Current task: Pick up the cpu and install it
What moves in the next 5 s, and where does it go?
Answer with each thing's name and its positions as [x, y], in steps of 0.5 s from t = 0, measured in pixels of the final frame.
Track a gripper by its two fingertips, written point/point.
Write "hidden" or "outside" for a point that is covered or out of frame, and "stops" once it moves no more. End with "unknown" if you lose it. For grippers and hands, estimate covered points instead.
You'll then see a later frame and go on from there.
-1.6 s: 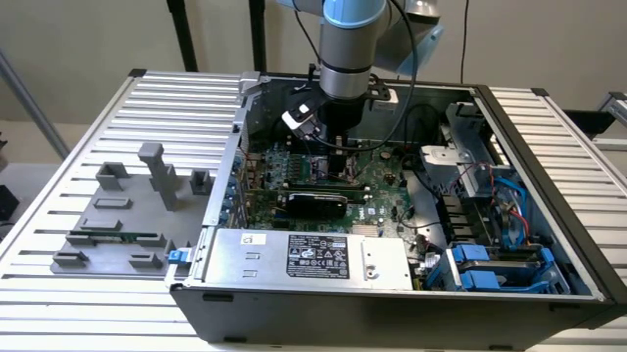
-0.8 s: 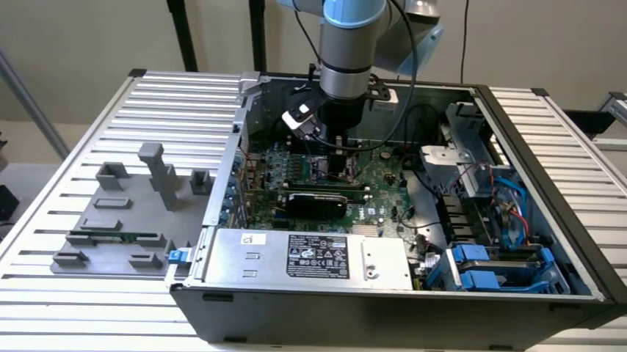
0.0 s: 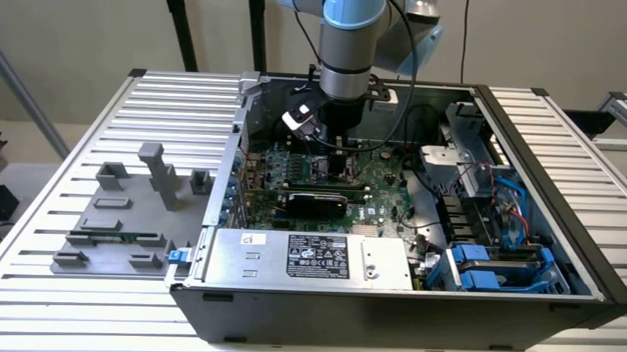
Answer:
gripper: [332, 182]/[331, 164] [332, 182]/[331, 164] [332, 180]/[331, 162] [333, 175]/[332, 157] [332, 171]/[332, 160] [332, 168]/[332, 164] [332, 166]/[332, 166] [332, 166]/[332, 166] [332, 166]/[332, 166] [335, 163]/[335, 163] [344, 155]/[344, 155]

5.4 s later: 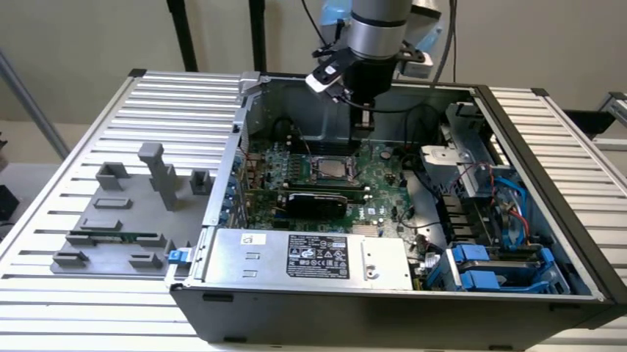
gripper: [354, 149]/[354, 149] [368, 142]/[368, 142] [381, 143]/[381, 143] [387, 147]/[387, 147] [386, 152]/[386, 152] [384, 156]/[384, 155] [380, 159]/[380, 158] [374, 159]/[374, 159] [368, 159]/[368, 159] [361, 161]/[361, 161] [352, 163]/[352, 163]

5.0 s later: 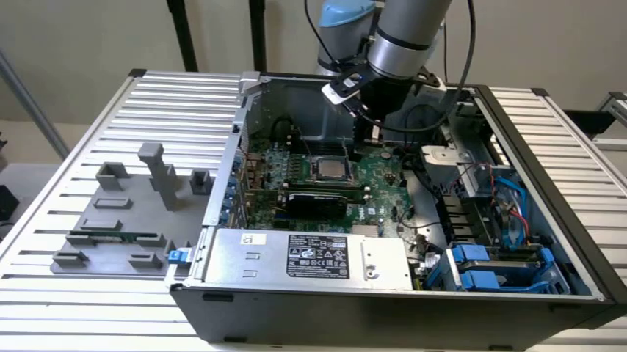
metal CPU socket load plate: [347, 157] [339, 164] [333, 169] stops
gripper: [352, 163]/[352, 163] [343, 164]/[343, 164] [333, 165]/[333, 165] [323, 165]/[323, 165] [310, 165]/[310, 165] [301, 165]/[301, 164] [301, 165]/[301, 164] [301, 165]/[301, 164] [301, 165]/[301, 164] [300, 161]/[300, 160] [295, 159]/[295, 159]

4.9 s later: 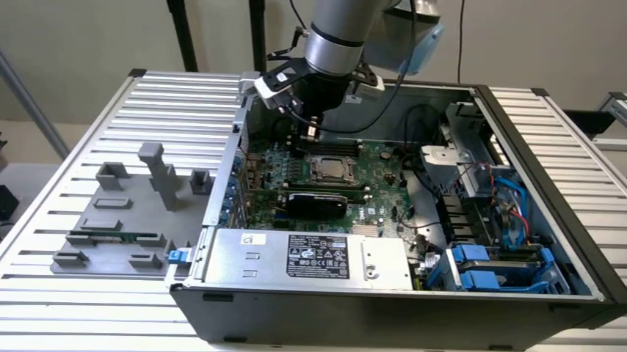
gripper: [297, 159]/[297, 159] [292, 158]/[292, 158] [291, 157]/[291, 157] [291, 155]/[291, 155] [291, 152]/[291, 152] [291, 149]/[292, 148] [291, 147]/[291, 147] [287, 146]/[287, 146] [283, 142]/[284, 142] stops

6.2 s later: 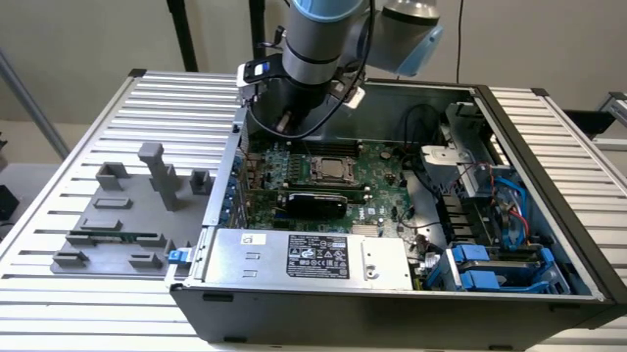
thin metal socket lever: [305, 143] [306, 142] [307, 142] [309, 142] [312, 142] [318, 143] [322, 144] stops
gripper: [291, 137]/[291, 137] [293, 137]/[294, 137] [295, 136]/[295, 136] [297, 135]/[298, 135] [302, 134]/[302, 134] [309, 134]/[309, 134] [316, 134]/[316, 134] [317, 137]/[318, 136] [317, 139]/[318, 139] stops

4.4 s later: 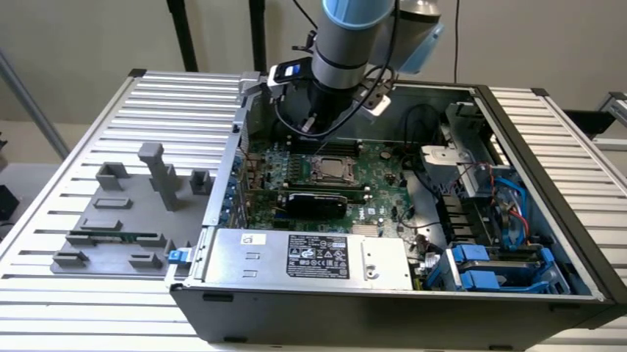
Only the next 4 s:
gripper: [317, 141]/[318, 140] [317, 142]/[318, 142] [317, 145]/[317, 145] [317, 149]/[317, 149] [317, 150]/[318, 150] [318, 151]/[319, 150] [320, 151]/[320, 151] stops

